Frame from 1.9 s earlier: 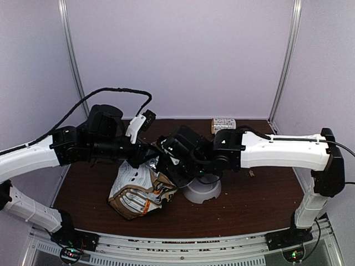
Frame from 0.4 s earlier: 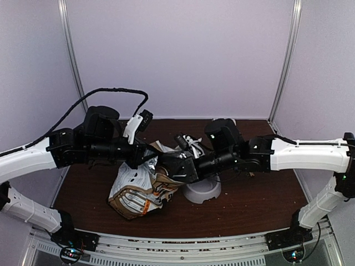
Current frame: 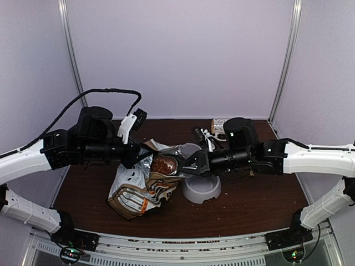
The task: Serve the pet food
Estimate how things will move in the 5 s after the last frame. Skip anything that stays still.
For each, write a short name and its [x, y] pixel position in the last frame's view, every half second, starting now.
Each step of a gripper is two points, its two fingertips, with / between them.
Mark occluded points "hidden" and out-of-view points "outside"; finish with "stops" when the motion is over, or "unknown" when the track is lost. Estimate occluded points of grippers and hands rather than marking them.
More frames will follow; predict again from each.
pet food bag: [143, 181] [142, 180] [142, 180] [141, 180] [141, 178] [140, 177] [139, 175] stops
metal scoop: [168, 165] [170, 162] [173, 161] [176, 156] [176, 148] [179, 137] [192, 130] [214, 143] [219, 170] [218, 177] [218, 179]
robot's left gripper: [153, 151]/[153, 151] [151, 149]/[151, 149] [149, 148]/[149, 149] [148, 148]/[148, 148] [142, 144]/[142, 144] [141, 143]/[141, 143] [137, 141]/[137, 141] [133, 140]/[134, 140] [136, 140]/[136, 140] stops
robot's right gripper: [179, 168]/[180, 169] [186, 163]/[187, 164] [191, 161]/[192, 162] [195, 156]/[196, 157] [194, 151]/[195, 152] [200, 142]/[200, 143] [211, 136]/[211, 138] [230, 148]/[230, 150] [231, 175]/[232, 176] [229, 183]/[230, 184] [229, 182]/[230, 182]

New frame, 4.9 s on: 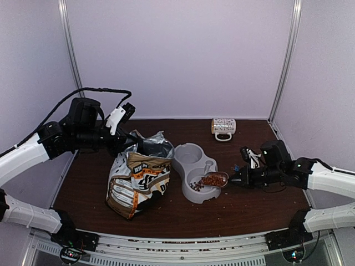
pet food bag: [139, 174] [139, 174] [139, 174] [139, 174] [139, 174] [139, 174] [139, 175] [140, 178] [140, 182] stops
metal scoop: [217, 179] [220, 177] [219, 175] [227, 167] [217, 152] [193, 155] [181, 146] [165, 161] hidden hidden hidden
robot's left gripper: [136, 140]/[137, 140] [136, 140]/[137, 140] [136, 140]/[137, 140] [136, 140]/[136, 140] [137, 140]/[137, 140] [137, 141]/[137, 141] [139, 142]/[139, 143] [143, 145]/[144, 146] [152, 149]/[152, 149] stops
robot's right gripper: [228, 182]/[230, 182] [230, 179]/[231, 179] [229, 176]/[231, 175] [235, 169]/[237, 168] [230, 155]/[232, 154] [203, 162]/[204, 160] [201, 147]/[202, 146] [178, 166]/[180, 164] [171, 172]/[173, 170] [163, 175]/[165, 174] [173, 168]/[175, 166]

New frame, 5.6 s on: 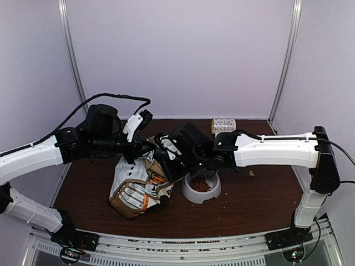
metal scoop: hidden hidden hidden [166, 163] [172, 160] [175, 156] [170, 158] [170, 153] [173, 149] [177, 144] [191, 133]
robot's left gripper: [154, 147]/[154, 147] [154, 147]/[154, 148] [153, 147]/[153, 147] [150, 146]/[150, 146] [149, 145]/[149, 145] [148, 145]/[148, 145] [148, 145]/[148, 145] [147, 144]/[147, 144] [146, 143]/[146, 144] [143, 142]/[143, 142] [142, 142]/[143, 142]
robot's right gripper: [159, 174]/[161, 173] [155, 177]/[157, 177] [159, 176]/[161, 176] [176, 168]/[178, 168] [189, 161]/[190, 162] [193, 156]/[194, 157] [186, 159]/[187, 160] [187, 156]/[187, 157] [192, 152]/[193, 153] [196, 150]/[196, 151] [212, 139]/[212, 140]

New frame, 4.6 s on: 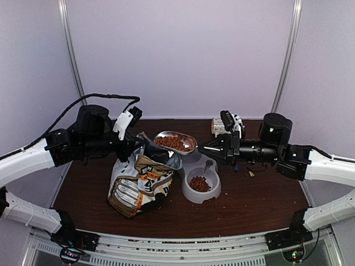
metal scoop: [179, 143] [195, 131] [216, 152] [219, 174] [221, 180] [222, 179] [224, 175] [225, 173] [223, 170] [223, 164] [200, 157]
robot's left gripper: [143, 142]/[143, 142] [142, 142]/[143, 142] [137, 140]/[137, 140] stops
robot's right gripper: [199, 147]/[199, 149] [215, 138]/[215, 140] [229, 158]/[229, 159] [232, 180]/[232, 181] [233, 183]/[234, 183] [233, 182]/[235, 182] [234, 179]/[236, 179] [237, 173]/[238, 173] [233, 172]/[234, 171] [236, 162]/[237, 161] [206, 148]/[207, 147]

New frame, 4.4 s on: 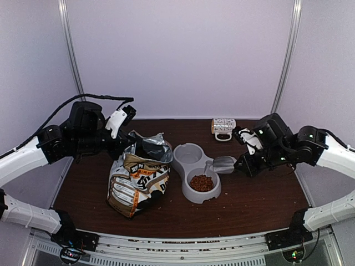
pet food bag: [139, 174] [139, 175] [139, 176] [140, 179] stops
metal scoop: [226, 165] [203, 158] [180, 152] [156, 162] hidden hidden hidden hidden hidden hidden hidden
robot's left gripper: [134, 140]/[134, 140] [135, 141]/[135, 141] [136, 142]/[136, 142] [143, 147]/[143, 148] [147, 149]/[147, 149] [150, 149]/[150, 150] stops
robot's right gripper: [235, 166]/[237, 165] [212, 145]/[213, 144] [195, 153]/[197, 152] [169, 165]/[171, 163] [156, 173]/[158, 172] [167, 168]/[169, 166] [152, 171]/[154, 170] [147, 173]/[149, 173] [155, 168]/[157, 167] [148, 172]/[150, 171] [148, 177]/[150, 176]

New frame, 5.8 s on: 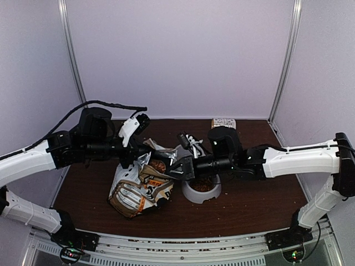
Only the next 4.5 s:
metal scoop: [158, 166] [161, 165] [165, 164] [168, 162] [167, 159] [170, 155] [172, 155] [173, 148] [179, 139] [196, 128]
robot's left gripper: [150, 149]/[151, 150] [150, 149]/[150, 149] [148, 148]/[148, 148] [147, 148]/[147, 148] [147, 148]/[147, 148] [146, 147]/[146, 147] [145, 146]/[146, 146] [145, 146]/[145, 146] [145, 146]/[145, 146] [136, 141]/[136, 142]
robot's right gripper: [167, 172]/[168, 172] [179, 166]/[180, 167] [184, 163]/[185, 164] [184, 165]/[185, 165] [183, 161]/[184, 161] [190, 157]/[190, 157] [193, 158]/[193, 159] [194, 152]/[194, 152] [201, 143]/[201, 144] [215, 137]/[216, 138]

